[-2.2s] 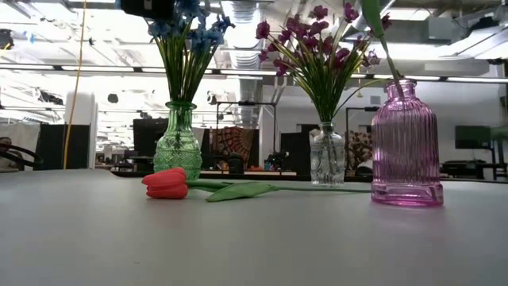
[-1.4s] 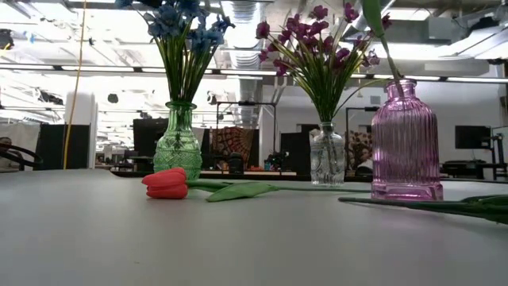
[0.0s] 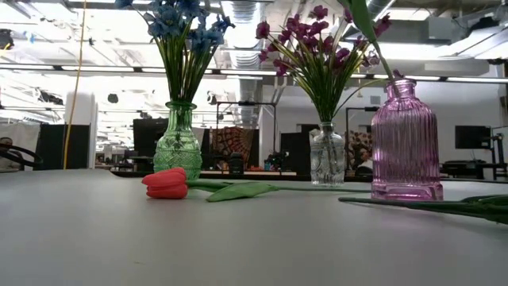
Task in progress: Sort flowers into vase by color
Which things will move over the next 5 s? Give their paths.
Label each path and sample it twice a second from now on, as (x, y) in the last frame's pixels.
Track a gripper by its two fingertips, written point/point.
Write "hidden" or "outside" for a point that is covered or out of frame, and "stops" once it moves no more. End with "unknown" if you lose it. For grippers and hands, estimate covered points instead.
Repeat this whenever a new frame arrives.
tulip with green stem: (382, 57) (382, 57) (382, 57) (394, 57) (389, 57) (383, 57) stops

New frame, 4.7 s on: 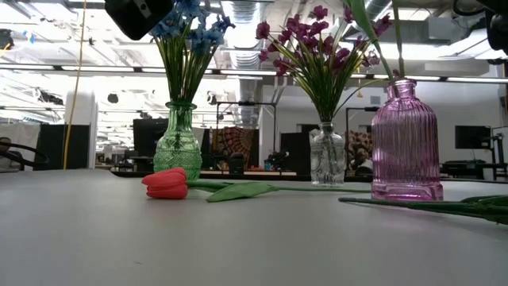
tulip with green stem: (398, 37) (400, 38) (397, 41) (394, 43) (398, 48) (396, 53) stops
robot's left gripper: outside outside outside outside outside outside (203, 15)/outside (203, 19)/outside (202, 18)/outside (197, 26)/(192, 7) (196, 29)/(190, 12)
robot's right gripper: outside outside outside outside outside outside outside outside outside outside/(502, 10) (491, 20)/(490, 78)

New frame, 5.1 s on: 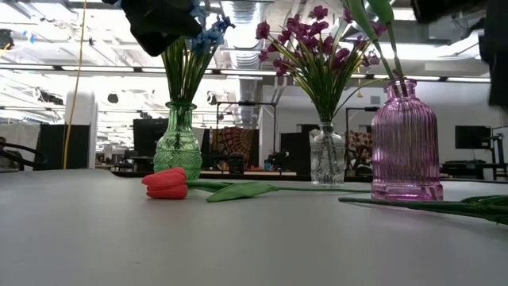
blue flower bunch: (464, 208) (464, 208) (465, 209) (466, 212) (455, 193) (428, 145) (382, 65) (224, 26) (182, 22) (177, 24) (170, 25)
tulip with green stem: (395, 54) (395, 54) (395, 54) (395, 54) (395, 54) hidden hidden (384, 57) stops
robot's left gripper: (197, 29)/(190, 12) (197, 29)/(189, 13) (197, 29)/(189, 13) (197, 29)/(189, 13) (200, 23)/(191, 8) outside outside outside outside outside outside
robot's right gripper: (494, 49)/(499, 100) outside outside outside outside (399, 130)/(399, 133) (313, 45)/(315, 50) outside outside outside outside

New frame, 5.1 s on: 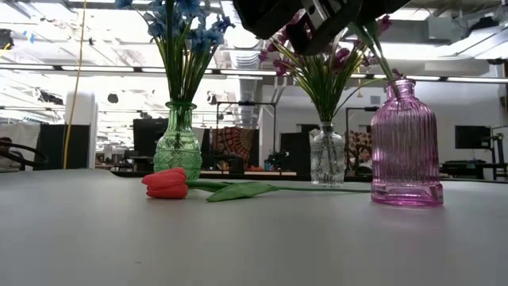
blue flower bunch: (169, 25) (167, 25) (147, 27) (139, 28) (136, 28) (133, 28) (125, 25) (100, 6) hidden hidden hidden

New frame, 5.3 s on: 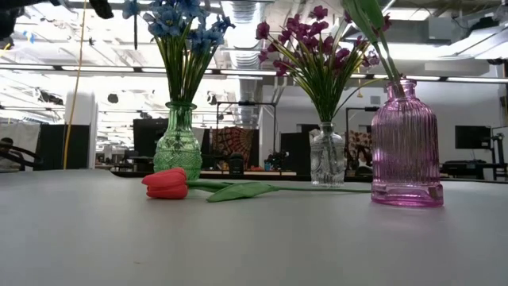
blue flower bunch: (135, 12) (142, 8) (147, 5) (151, 11) (161, 20) (167, 29) (173, 39) (176, 44) (176, 45) stops
robot's left gripper: outside outside outside outside outside (172, 2)/(172, 2) (182, 15)/(182, 14) (189, 28)/(189, 28) (191, 36)/(191, 35) (190, 35)/(191, 30) (185, 39)/(185, 34)

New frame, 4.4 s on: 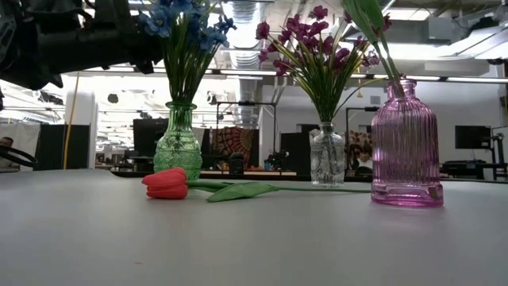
robot's left gripper: (191, 36)/(191, 32) (186, 37)/(187, 32) (173, 44)/(173, 39) (158, 62)/(157, 58) (143, 77)/(139, 73) (141, 81)/(137, 76) stops
robot's right gripper: outside outside outside outside outside outside/(494, 8) (443, 44)/(435, 54) (426, 104)/(420, 110) (380, 133)/(378, 135) (366, 165)/(362, 165) (361, 178)/(356, 177)

